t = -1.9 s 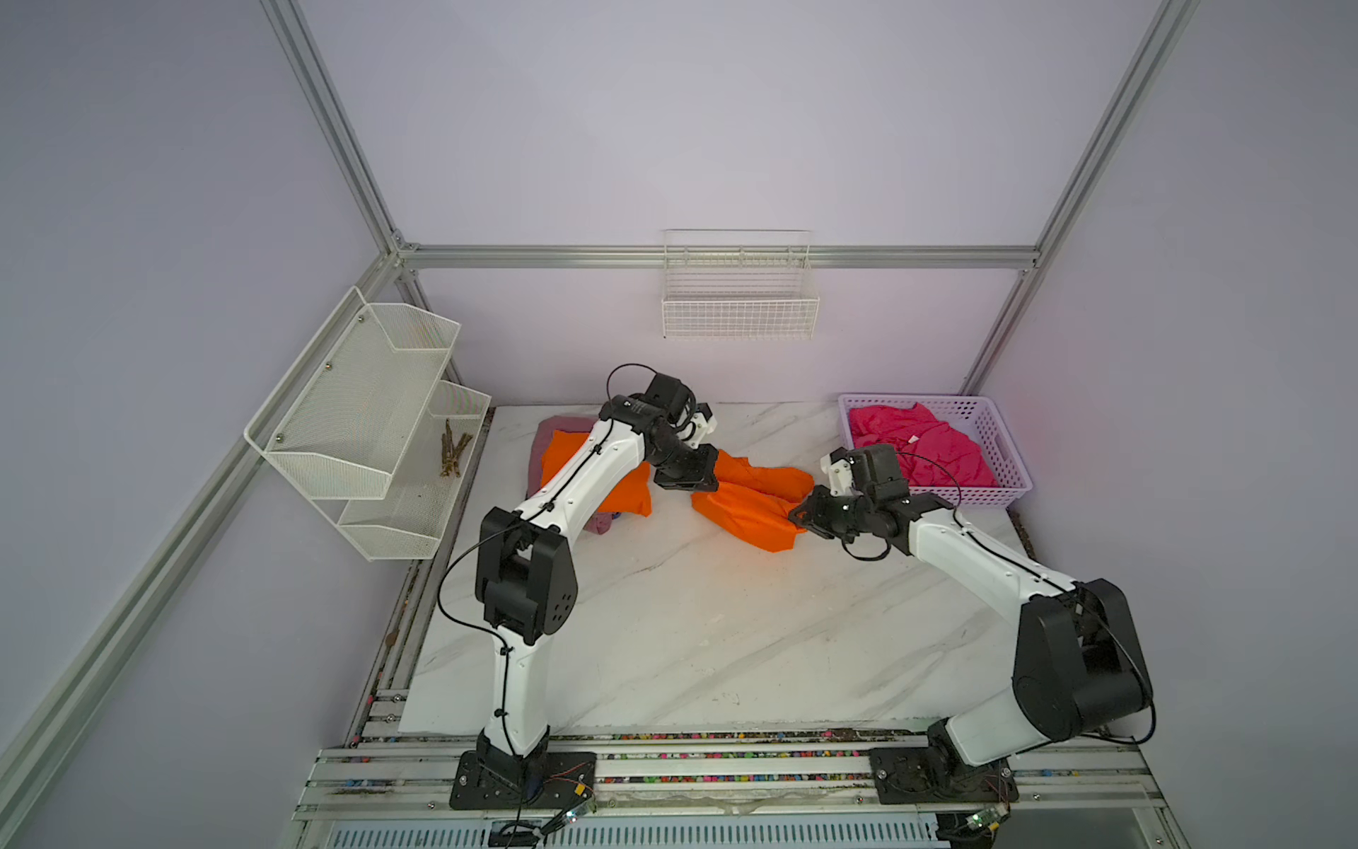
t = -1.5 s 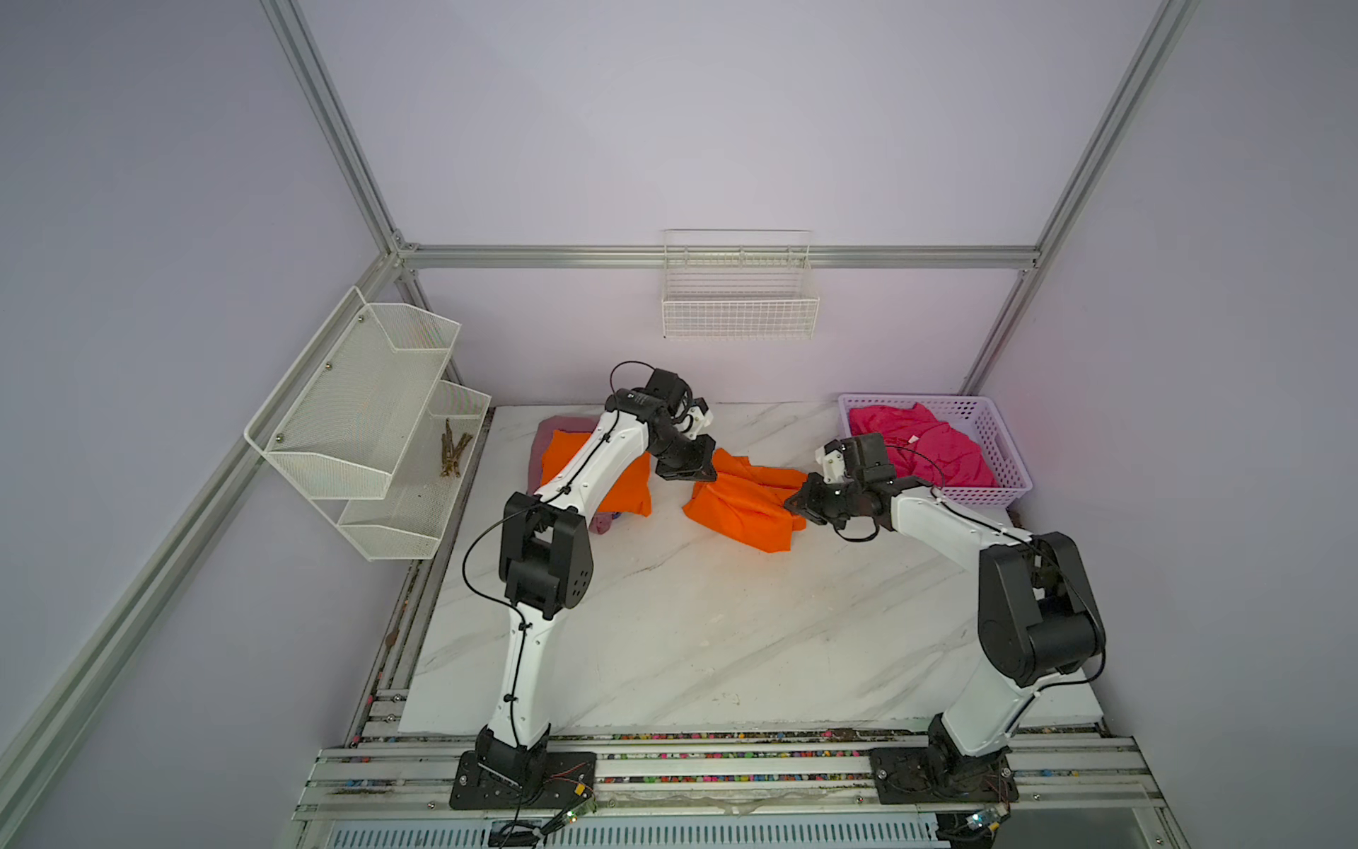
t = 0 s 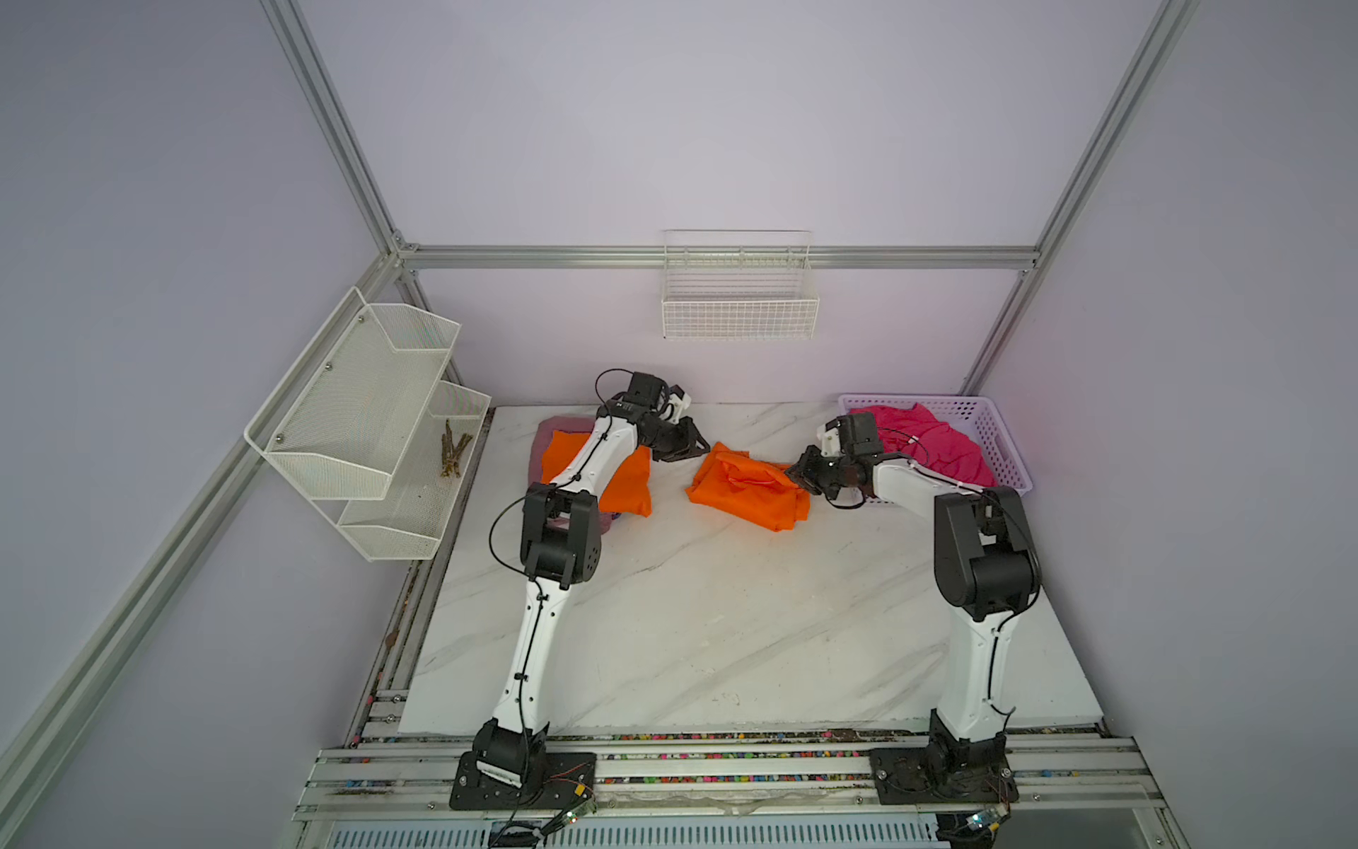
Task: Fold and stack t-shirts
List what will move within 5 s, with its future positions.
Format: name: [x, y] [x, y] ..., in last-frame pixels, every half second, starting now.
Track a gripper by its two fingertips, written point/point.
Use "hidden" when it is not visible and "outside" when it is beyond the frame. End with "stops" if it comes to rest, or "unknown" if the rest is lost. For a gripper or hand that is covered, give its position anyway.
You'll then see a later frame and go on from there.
robot's left gripper: [704, 450]/[711, 447] [709, 464]/[716, 461] [724, 476]/[731, 474] [717, 484]/[721, 484] [714, 468]/[714, 468] [757, 476]/[757, 476] [762, 490]/[762, 490] [745, 506]/[746, 506] [738, 507]/[738, 507] [705, 506]/[705, 506] [707, 473]/[707, 473]
robot's right gripper: [785, 472]/[788, 475] [789, 464]/[795, 469] [788, 417]/[800, 430] [794, 412]/[807, 425] [796, 426]/[797, 426] [766, 462]/[766, 462] [764, 464]/[764, 464] [767, 464]/[767, 464] [767, 464]/[767, 464] [778, 456]/[779, 456] [788, 418]/[792, 420]

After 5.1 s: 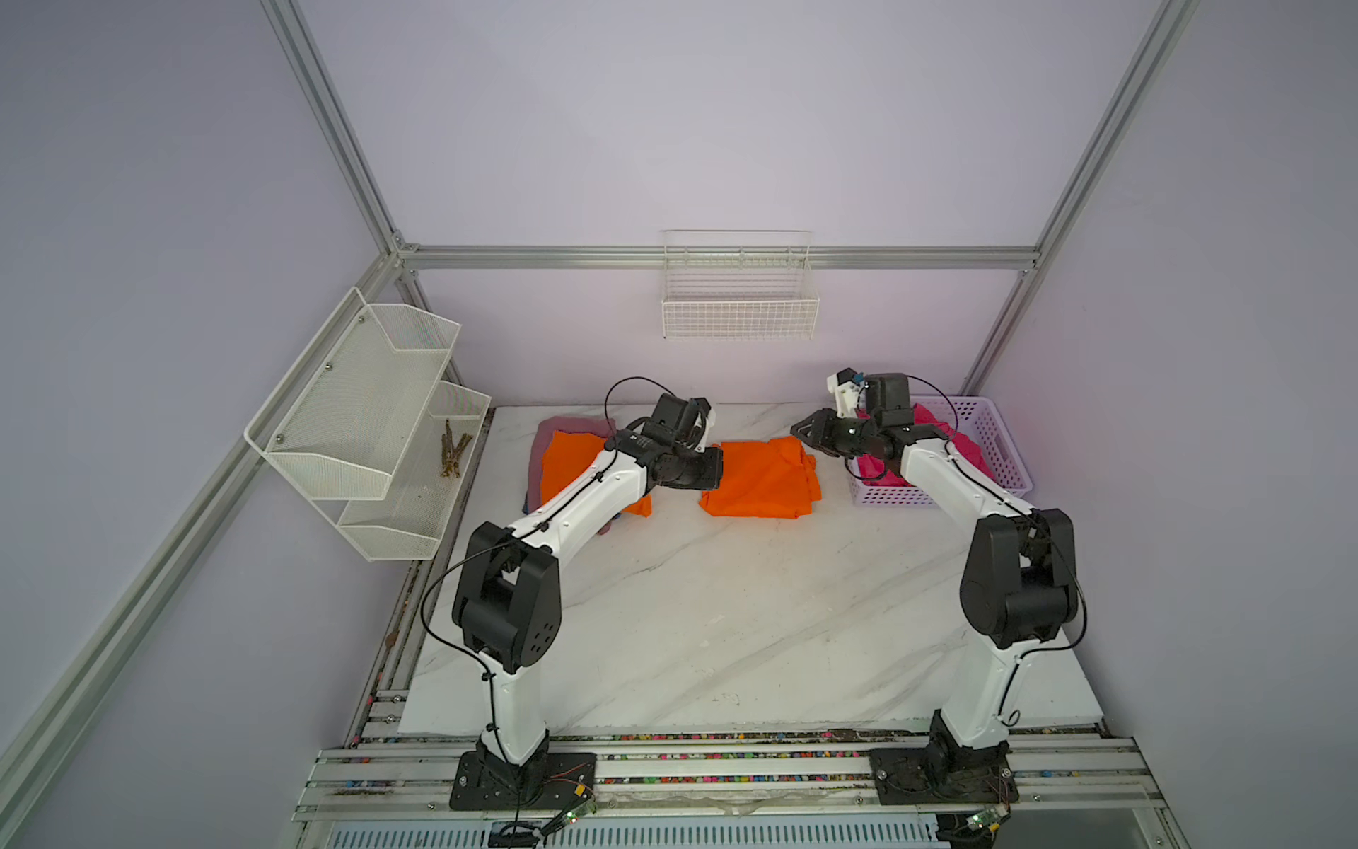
robot's left gripper: [718, 475]/[722, 475] [725, 531]/[739, 524] [752, 518]/[762, 510] [746, 521]/[755, 510] [750, 517]/[759, 506] [757, 493]/[764, 483] [736, 488]/[736, 488] [719, 495]/[719, 495] [724, 504]/[724, 504] [719, 517]/[726, 509] [731, 523]/[739, 512]
robot's right gripper: [791, 428]/[799, 432] [806, 451]/[820, 456] [821, 450]/[839, 454] [821, 461]/[839, 466] stops

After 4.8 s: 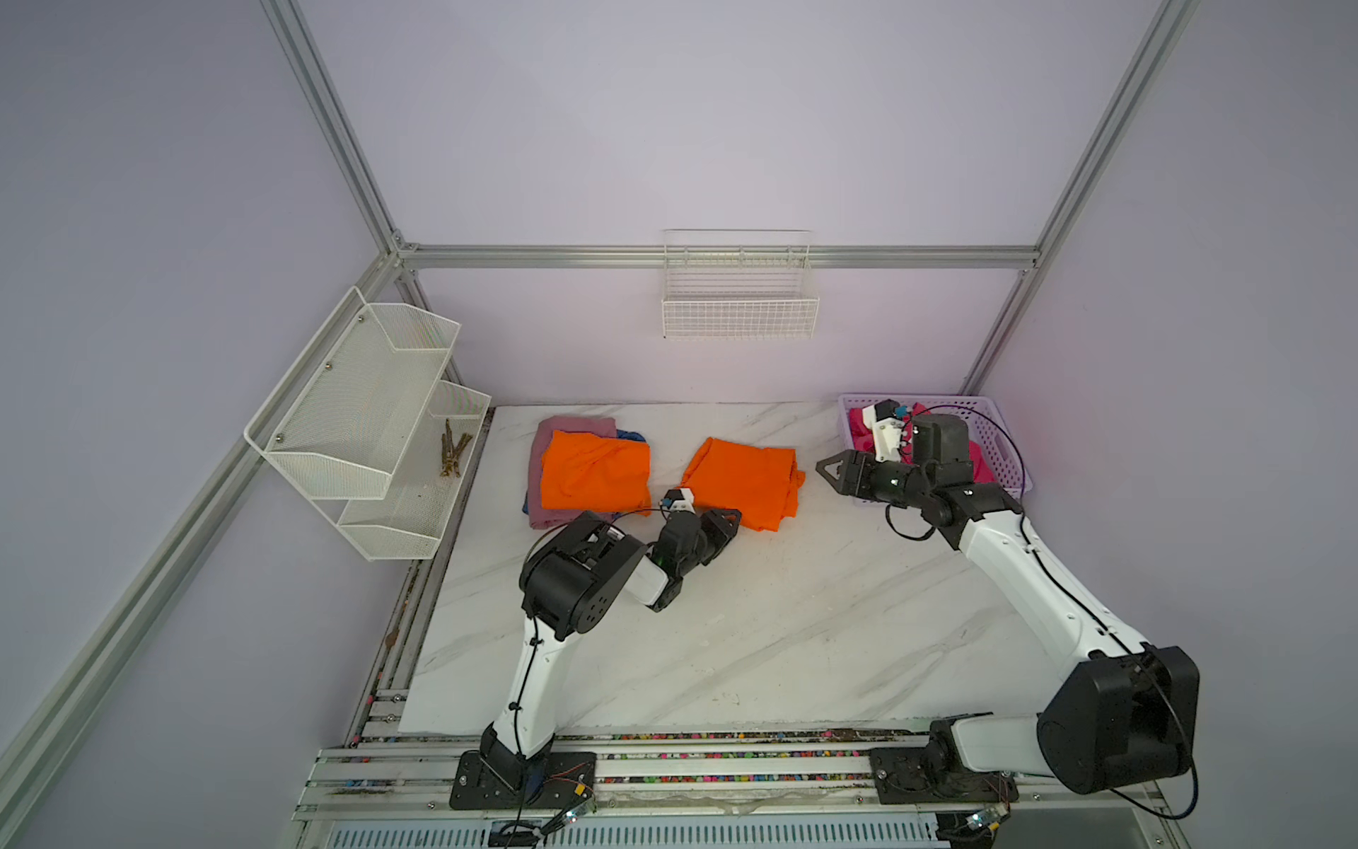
robot's left gripper: [733, 522]/[740, 513] [728, 521]/[738, 508] [741, 504]/[749, 491] [743, 508]/[751, 496] [692, 505]/[710, 493] [653, 457]/[671, 452] [660, 472]/[677, 469] [680, 472]/[698, 471] [679, 454]/[698, 452] [681, 467]/[699, 465] [684, 466]/[702, 463]
robot's right gripper: [818, 466]/[837, 469] [816, 468]/[834, 472] [814, 470]/[833, 475] [812, 473]/[831, 477] [807, 472]/[826, 477] [808, 472]/[827, 478] [810, 477]/[830, 484] [796, 475]/[816, 481] [789, 482]/[809, 488] [785, 484]/[804, 490] [780, 485]/[798, 491]

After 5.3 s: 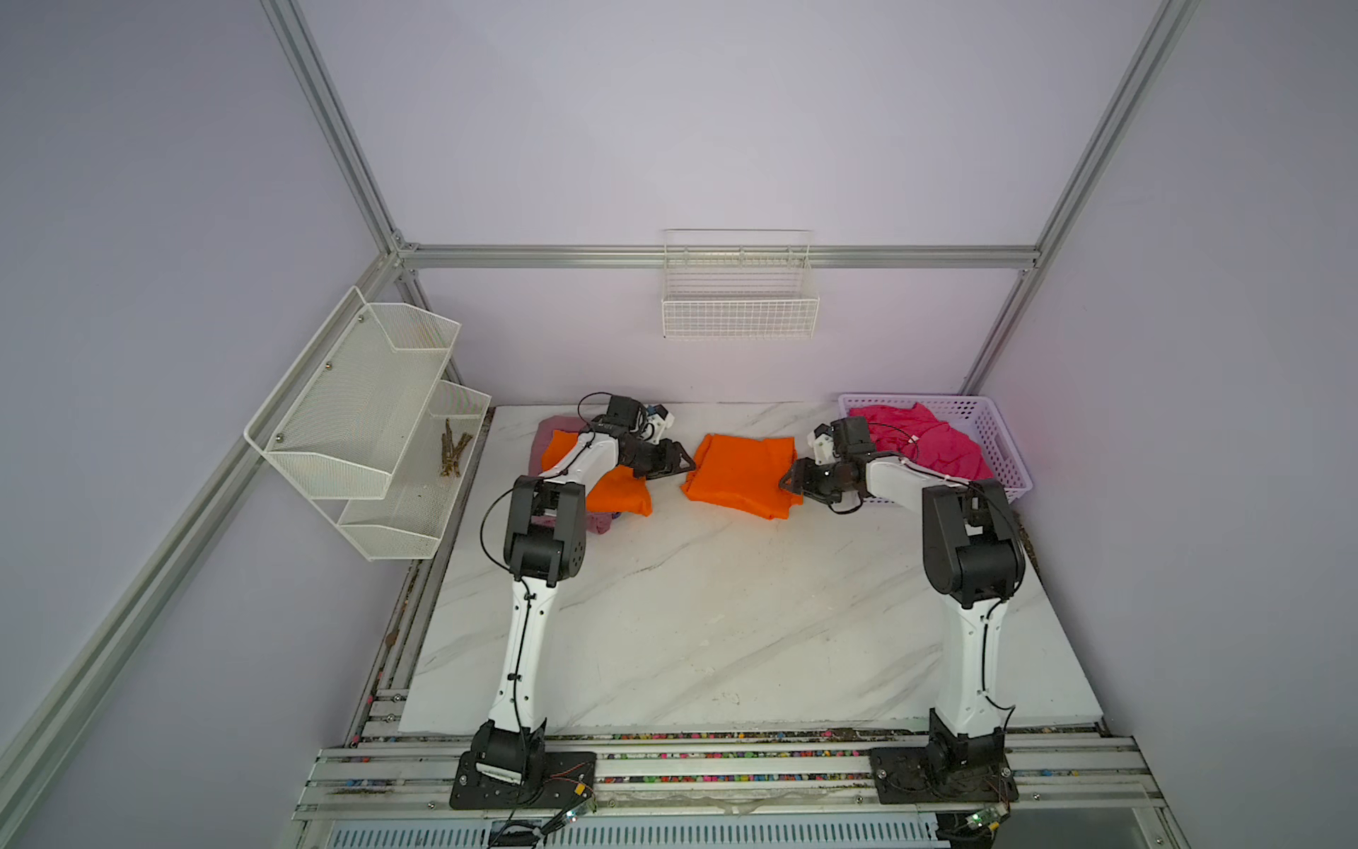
orange t-shirt: [745, 473] [745, 473] [745, 473] [745, 473] [745, 473] [741, 477] [733, 475] [724, 469] [693, 465] [661, 463] [624, 461]
robot's left gripper: [678, 469]/[695, 465] [684, 456]/[699, 450] [690, 464]/[704, 457] [698, 468]/[712, 461] [708, 470]/[720, 465] [712, 476]/[713, 475] [705, 476]/[707, 476] [697, 453]/[698, 453] [674, 458]/[675, 458] [631, 456]/[633, 455] [589, 451]/[591, 450]
robot's right gripper: [779, 483]/[796, 489] [778, 480]/[796, 486] [778, 480]/[796, 486] [778, 480]/[796, 486] [778, 480]/[786, 484] [773, 481]/[775, 482] [770, 485]/[771, 485] [757, 473]/[759, 474] [723, 454]/[725, 455] [688, 452]/[689, 452] [653, 450]/[655, 451]

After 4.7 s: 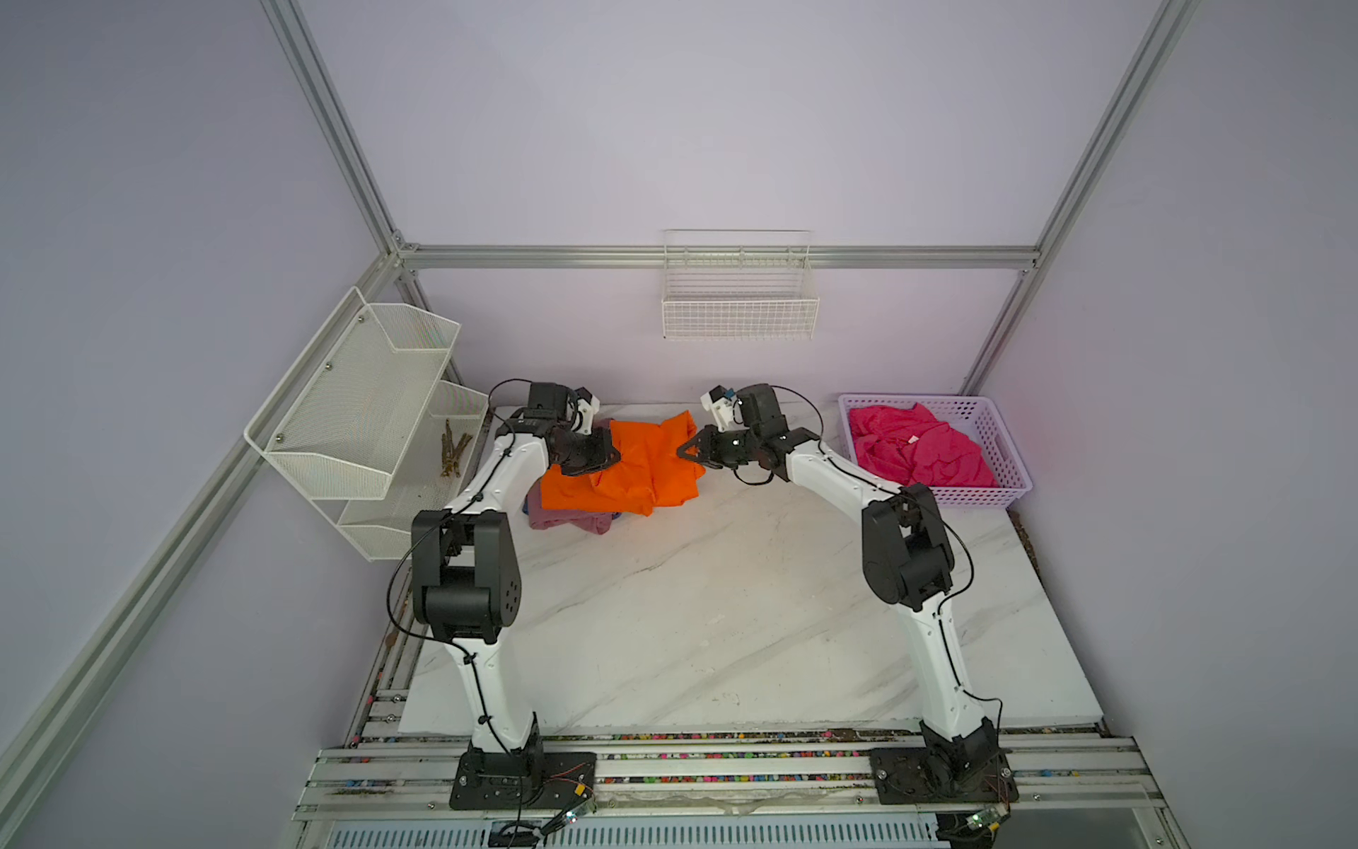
orange t-shirt: [647, 463] [609, 461] [605, 463] [601, 466] [601, 467] [601, 467] [601, 467] [601, 470] [601, 473] [590, 477] [581, 476]
robot's left gripper: [617, 456]/[619, 456] [576, 449]/[577, 448] [561, 458]/[562, 458] [550, 468]/[569, 460] [533, 463]/[565, 449] [544, 428]/[564, 421] [628, 459]/[629, 459] [615, 470]/[615, 469] [616, 470]/[616, 470] [593, 473]/[593, 473] [586, 473]/[591, 471]
robot's right gripper: [676, 452]/[677, 452] [645, 453]/[647, 453] [640, 465]/[641, 466] [633, 465]/[646, 469] [632, 459]/[656, 466] [670, 429]/[693, 435] [705, 452]/[706, 452] [721, 451]/[721, 451] [734, 445]/[735, 445] stops

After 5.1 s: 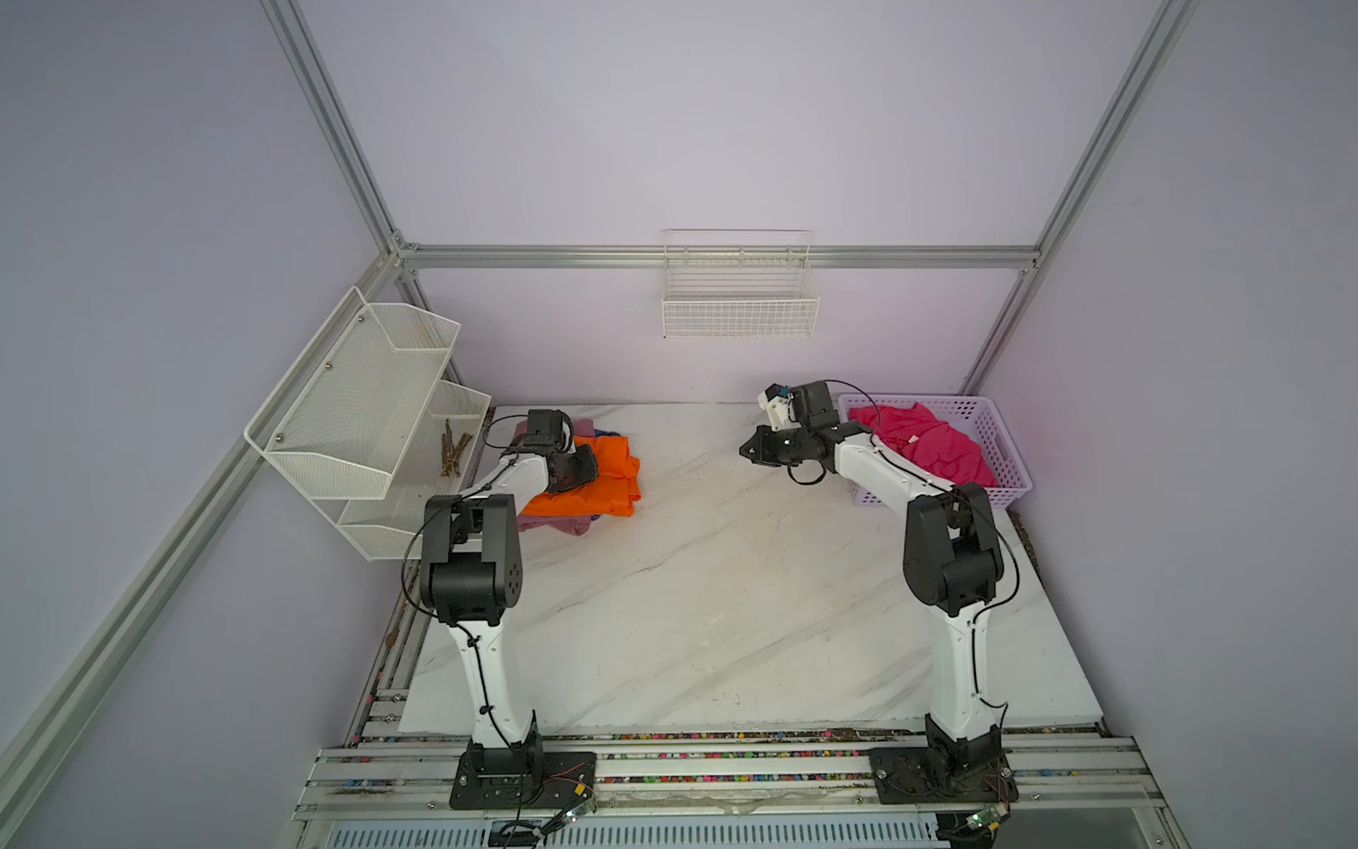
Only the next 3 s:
robot's left gripper: [585, 472]/[593, 469] [567, 422]/[582, 420] [554, 495]/[576, 497] [539, 516]/[578, 519] [532, 524]/[583, 528] [515, 517]/[566, 514] [515, 519]/[567, 515]
robot's right gripper: [740, 449]/[741, 449] [779, 409]/[783, 409] [841, 480]/[874, 476] [872, 509]/[910, 512] [872, 510]/[922, 516] stops

